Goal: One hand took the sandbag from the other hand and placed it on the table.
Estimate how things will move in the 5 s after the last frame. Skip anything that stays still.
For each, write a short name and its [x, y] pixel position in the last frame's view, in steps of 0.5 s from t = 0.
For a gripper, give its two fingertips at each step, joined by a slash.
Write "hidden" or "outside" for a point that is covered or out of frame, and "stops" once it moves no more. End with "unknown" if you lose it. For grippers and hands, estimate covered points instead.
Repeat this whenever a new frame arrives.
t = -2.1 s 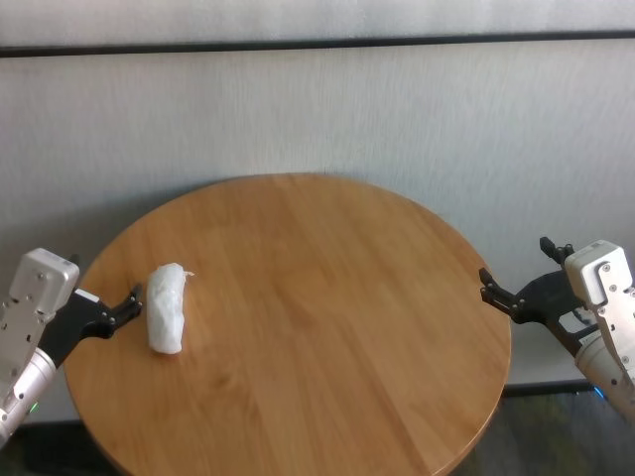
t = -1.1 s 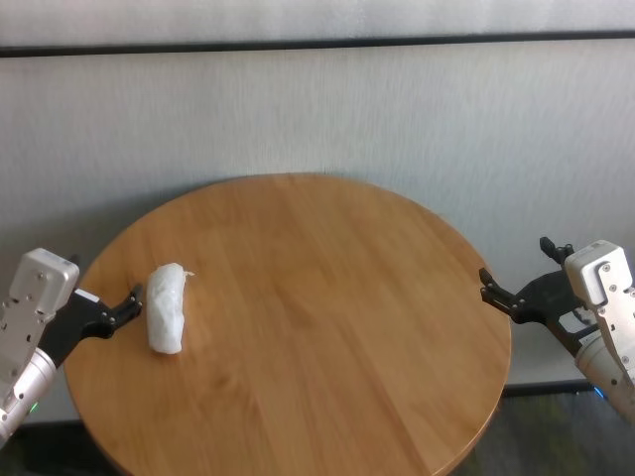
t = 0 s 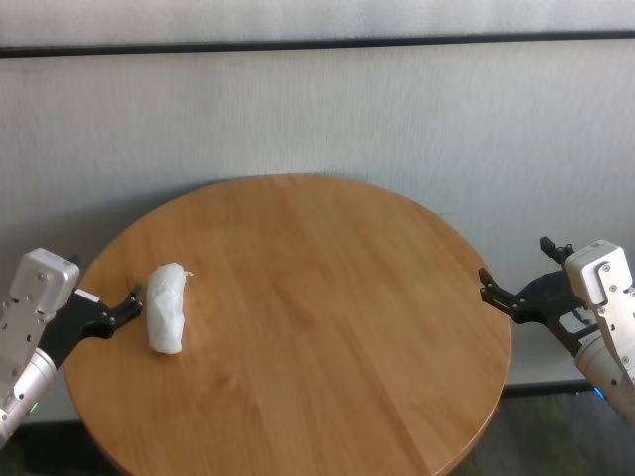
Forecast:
robot's left gripper: [80, 249]/[138, 277] [84, 258]/[142, 282] [103, 276]/[159, 291] [126, 285]/[182, 295] [132, 295]/[188, 306] [135, 301]/[191, 313] [134, 302]/[190, 313] [129, 301]/[186, 311] stops

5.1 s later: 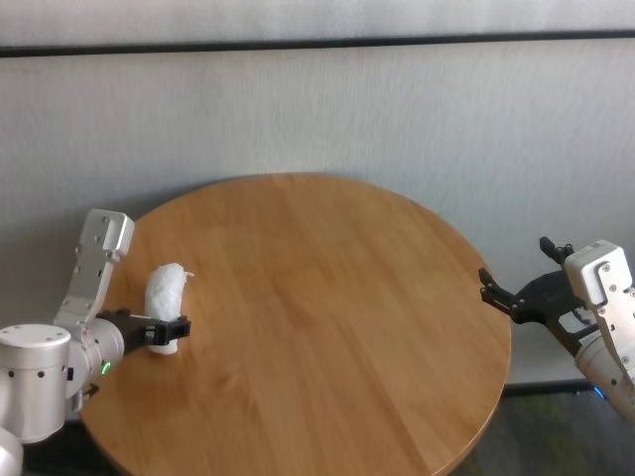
white sandbag: [165, 308] [164, 308] [164, 308] [166, 307] [169, 306] [171, 305] [171, 305] [172, 305] [172, 305] [172, 305] [176, 294]
robot's left gripper: [128, 304]/[181, 313] [133, 306]/[186, 317] [138, 305]/[190, 317] [142, 306]/[186, 316] [148, 308]/[180, 315] [150, 308]/[176, 314] [152, 309]/[174, 314] [152, 309]/[174, 314] [152, 309]/[174, 314] [152, 309]/[174, 314] [155, 302]/[176, 307]

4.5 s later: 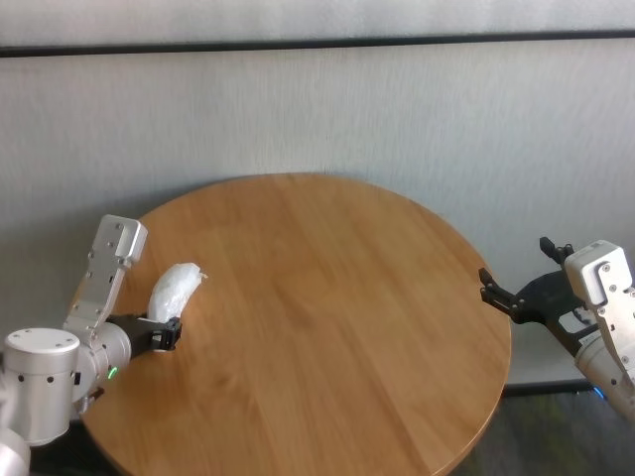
white sandbag: [172, 305] [176, 294] [186, 275] [209, 254] [234, 242] [251, 226] [271, 217] [287, 209] [289, 203] stops
robot's left gripper: [152, 309]/[174, 314] [155, 302]/[176, 307] [165, 281]/[186, 287] [186, 261]/[206, 270] [210, 251]/[229, 262] [228, 235]/[247, 248] [247, 223]/[267, 238] [264, 216]/[283, 231] [265, 210]/[284, 224] stops

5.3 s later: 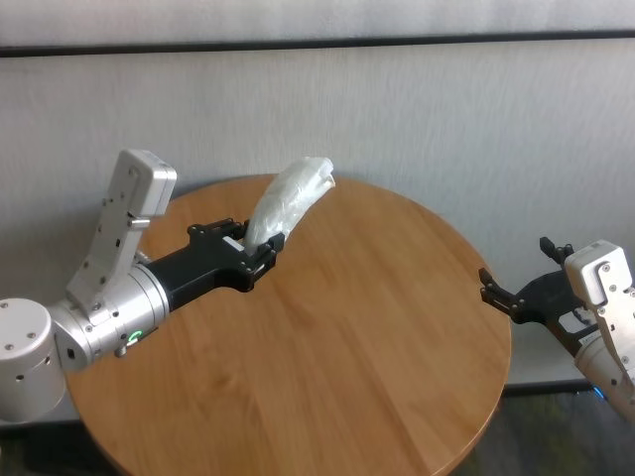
robot's right gripper: [480, 275]/[534, 247] [480, 275]/[534, 247] [476, 273]/[531, 244] [460, 260]/[514, 229] [436, 238]/[491, 204] [430, 217]/[486, 186] [432, 216]/[483, 196] [413, 213]/[454, 209] [392, 204]/[422, 214] [367, 197]/[392, 215] [337, 186]/[362, 207]

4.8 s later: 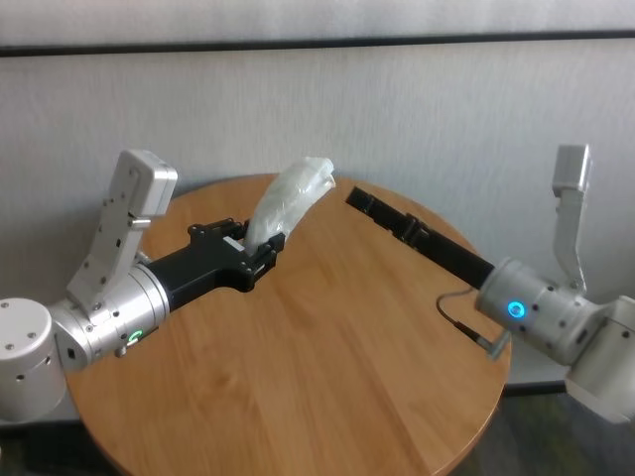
robot's right gripper: [349, 190]/[373, 211] [324, 183]/[349, 204] [312, 181]/[337, 202] [301, 181]/[325, 201] [286, 182]/[311, 202] [275, 185]/[300, 204] [272, 189]/[297, 207] [273, 189]/[297, 207] [276, 190]/[295, 204] stops

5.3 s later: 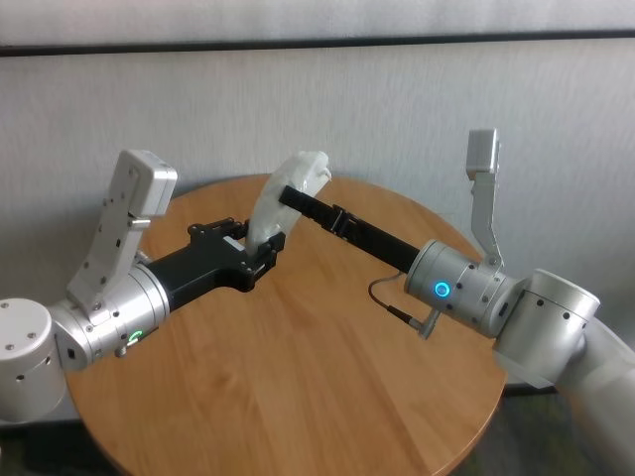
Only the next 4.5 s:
white sandbag: [285, 201] [283, 202] [279, 203] [278, 209] [285, 210] [296, 210] [306, 210] [322, 214] [353, 222] [409, 233]
robot's left gripper: [263, 211]/[283, 225] [263, 211]/[283, 225] [262, 210]/[284, 225] [257, 206]/[291, 230] [251, 202]/[297, 235] [242, 199]/[291, 233] [211, 198]/[264, 227] [197, 199]/[251, 226] stops
robot's right gripper: [280, 193]/[292, 202] [277, 195]/[288, 204] [270, 201]/[283, 210] [270, 204]/[282, 213] [276, 203]/[288, 212] [284, 200]/[296, 209] [298, 198]/[310, 208] [315, 203]/[327, 212] [344, 210]/[357, 218] [394, 222]/[408, 229]

